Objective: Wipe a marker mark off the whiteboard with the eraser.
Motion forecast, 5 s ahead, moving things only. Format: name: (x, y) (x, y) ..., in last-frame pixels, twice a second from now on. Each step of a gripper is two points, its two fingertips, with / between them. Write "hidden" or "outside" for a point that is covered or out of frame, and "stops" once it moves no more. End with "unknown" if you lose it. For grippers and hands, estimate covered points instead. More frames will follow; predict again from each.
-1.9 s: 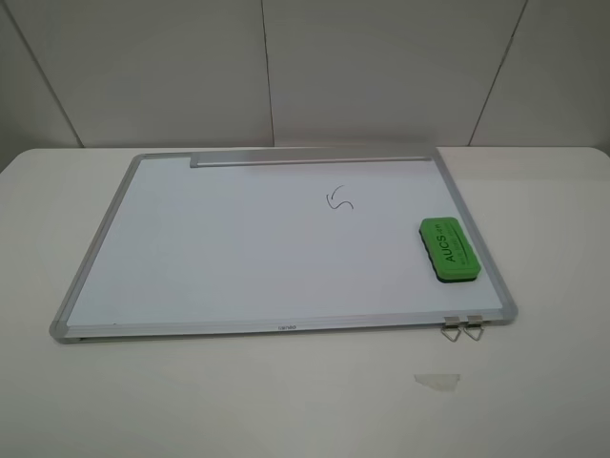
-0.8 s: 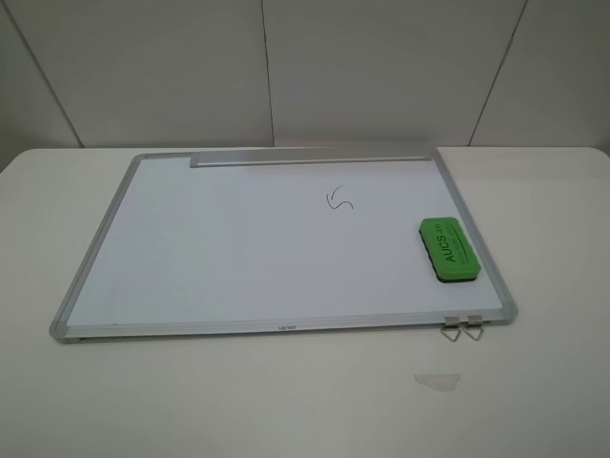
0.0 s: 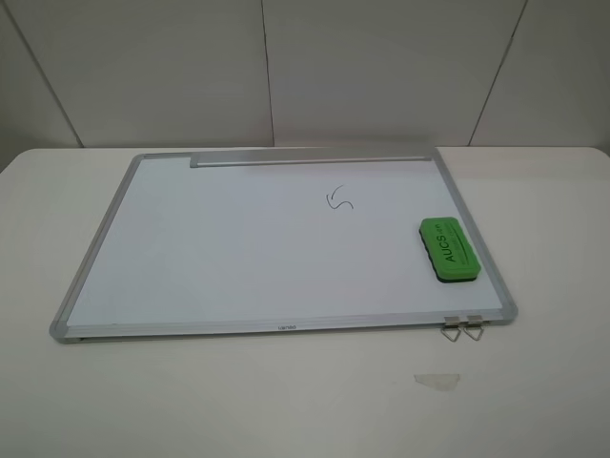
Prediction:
green whiteboard eraser: (450, 249) (450, 249) (450, 249) (450, 249) (450, 249) (450, 249) (450, 249) (449, 251) (448, 252) (429, 219) (378, 168)
black robot gripper: outside outside (588, 212)/(608, 212) (488, 211)/(541, 207) (432, 224)/(495, 217) (419, 239)/(477, 230) (416, 246)/(468, 236) (420, 251)/(467, 240) (423, 256)/(465, 244) (403, 226)/(444, 212) (353, 177)/(391, 162)

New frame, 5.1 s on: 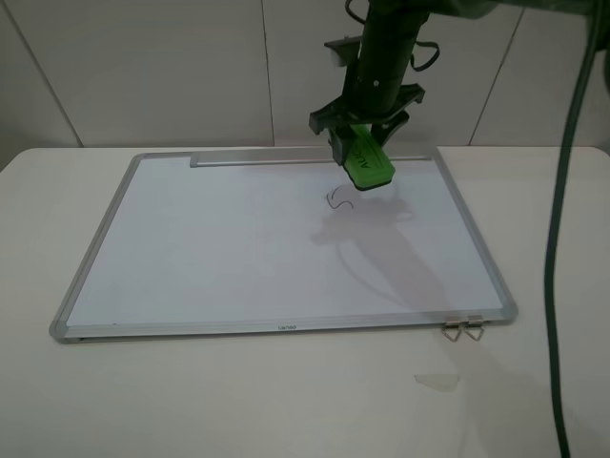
green whiteboard eraser: (363, 156) (352, 200) (345, 204) (318, 214) (358, 199) (387, 188) (356, 195) (295, 215) (315, 199) (334, 183) (319, 182)
black robot gripper: (339, 164)/(376, 150) (332, 208)/(364, 193) (325, 213)/(357, 196) (298, 223)/(329, 205) (338, 207)/(369, 191) (367, 195)/(397, 181) (336, 204)/(367, 188) (277, 225)/(307, 207) (296, 207)/(325, 191) (315, 188)/(344, 176) (301, 189)/(328, 175)

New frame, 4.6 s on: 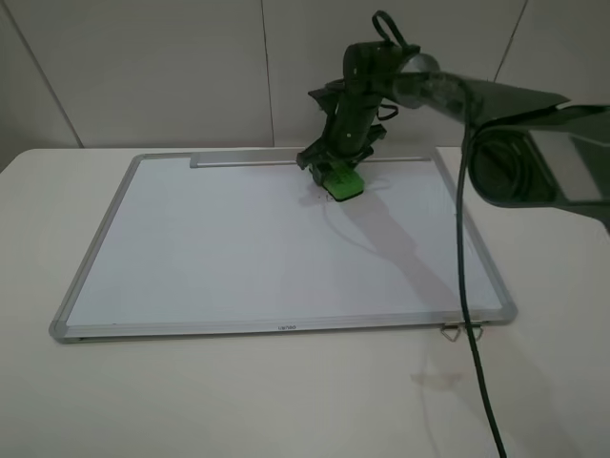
green whiteboard eraser: (337, 179) (314, 183) (299, 184) (298, 182) (296, 180) (306, 179) (319, 177) (318, 177) (315, 177) (340, 176) (323, 179)
black robot gripper: (319, 184)/(348, 173) (297, 190)/(323, 176) (283, 193)/(308, 177) (282, 192)/(307, 176) (280, 191)/(306, 176) (292, 190)/(317, 174) (305, 189)/(330, 173) (304, 189)/(329, 172) (300, 188)/(326, 172) (324, 185)/(349, 170) (309, 190)/(333, 174)

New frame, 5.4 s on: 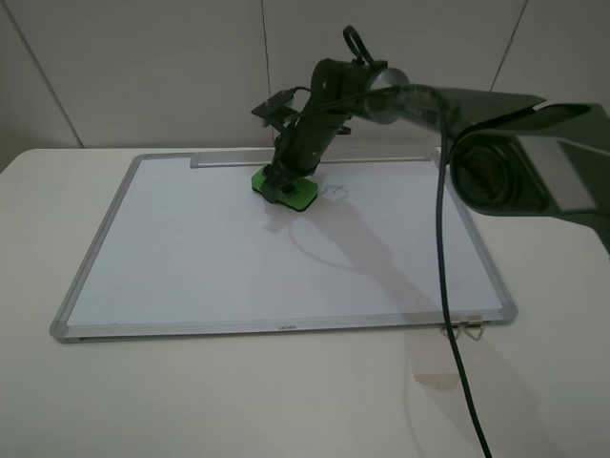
green whiteboard eraser: (285, 189) (345, 171) (311, 174) (301, 174) (340, 168) (325, 179) (309, 191) (383, 182) (471, 174) (491, 227) (482, 246)
black robot gripper: (270, 200)/(295, 183) (328, 179)/(353, 165) (295, 184)/(320, 169) (286, 185)/(311, 169) (325, 177)/(350, 163) (308, 189)/(335, 174) (292, 201)/(319, 185) (362, 191)/(397, 177) (444, 178)/(486, 169) (460, 221)/(504, 217) (452, 238)/(495, 234)

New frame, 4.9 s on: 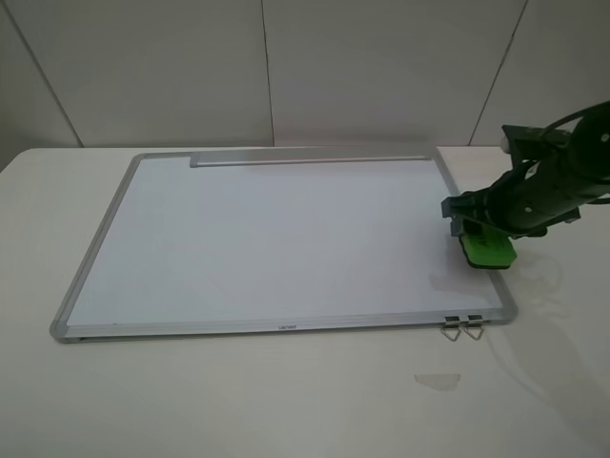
green whiteboard eraser: (484, 243) (470, 263) (462, 270) stops
black robot gripper: (455, 235)/(498, 231) (441, 257)/(482, 251) (432, 264)/(480, 258) (447, 252)/(504, 247) (550, 222)/(602, 219) (607, 252)/(608, 254) outside outside outside outside outside

